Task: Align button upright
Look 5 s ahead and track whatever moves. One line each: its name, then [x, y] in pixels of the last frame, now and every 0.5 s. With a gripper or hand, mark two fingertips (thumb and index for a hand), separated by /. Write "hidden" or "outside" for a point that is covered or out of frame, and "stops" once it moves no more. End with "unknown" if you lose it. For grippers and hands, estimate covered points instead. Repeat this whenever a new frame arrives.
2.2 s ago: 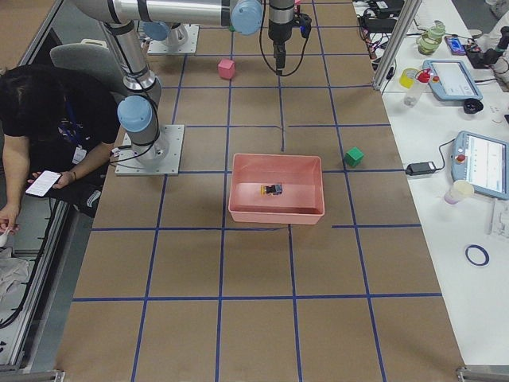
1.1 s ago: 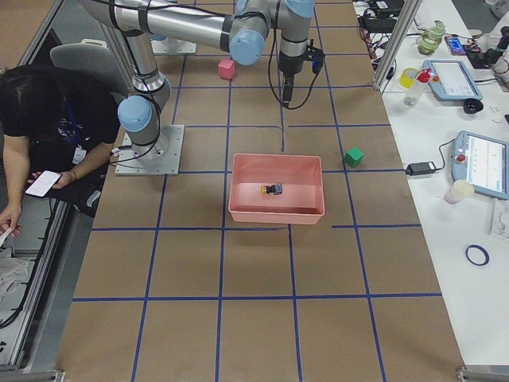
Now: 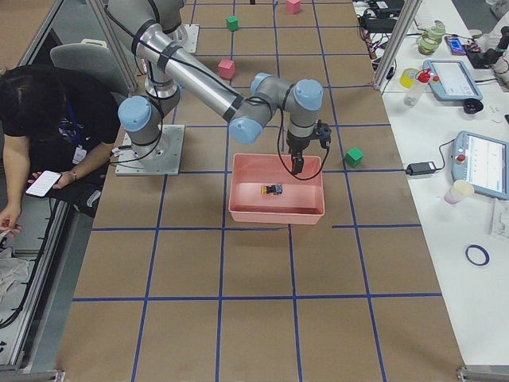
yellow-capped black push button: [272, 189] [272, 189] [272, 189] [271, 189] [277, 175] [282, 141] [280, 110] [274, 97] [269, 83] [265, 77] [264, 79]
robot's right gripper: [291, 154]/[294, 173] [281, 169]/[284, 189] [280, 177]/[283, 197] [279, 182]/[281, 197] [282, 177]/[284, 186] [292, 137]/[294, 145] [288, 89]/[290, 96] [282, 65]/[282, 72] [274, 72]/[274, 78] [273, 73]/[273, 79] [272, 76]/[272, 82]

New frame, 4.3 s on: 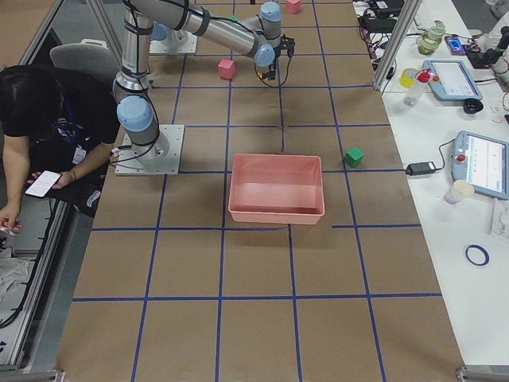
hand on the left: [12, 228]/[6, 231] [11, 227]/[5, 232] [9, 227]/[4, 233] [9, 227]/[4, 234] [9, 226]/[5, 234] [17, 224]/[13, 231] [29, 220]/[26, 227] [41, 216]/[38, 223] [40, 224]/[40, 230] [36, 235]/[39, 241] [32, 246]/[38, 251]
hand on the right: [53, 186]/[34, 174] [53, 186]/[34, 174] [53, 186]/[34, 174] [53, 186]/[34, 174] [53, 186]/[34, 174] [58, 197]/[42, 187] [66, 215]/[56, 208] [75, 233]/[69, 230] outside outside outside
robot's left gripper: outside/[254, 6] outside/[254, 6] outside/[254, 6] outside/[254, 6] outside/[256, 4] outside/[268, 1] [272, 11]/[273, 22] [262, 42]/[265, 53] [262, 61]/[264, 72] [261, 73]/[262, 84] [260, 78]/[260, 88]
robot's right gripper: [273, 73]/[273, 79] [272, 75]/[272, 81] [271, 77]/[271, 83] [269, 79]/[269, 85] [269, 70]/[270, 83] [275, 74]/[276, 89] [284, 54]/[283, 69] [282, 43]/[282, 59] [280, 50]/[279, 65] stops

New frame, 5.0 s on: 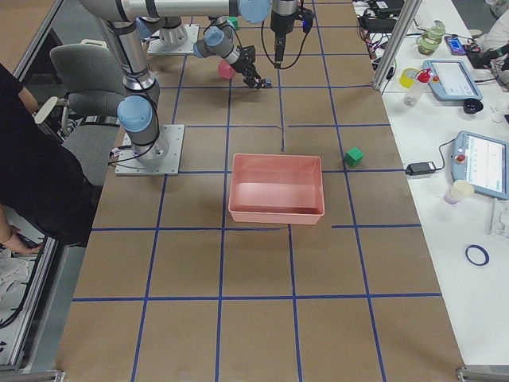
yellow-capped black push button: [262, 82] [268, 78] [274, 73] [281, 69] [280, 72] [279, 76] stops
robot's left gripper: [260, 78]/[260, 88] [263, 79]/[263, 84] [273, 75]/[274, 79] [277, 70]/[281, 72] [276, 70]/[283, 70] [275, 76]/[282, 77] [276, 78]/[285, 80] [281, 61]/[298, 63] [279, 30]/[293, 33] [270, 2]/[274, 10] outside

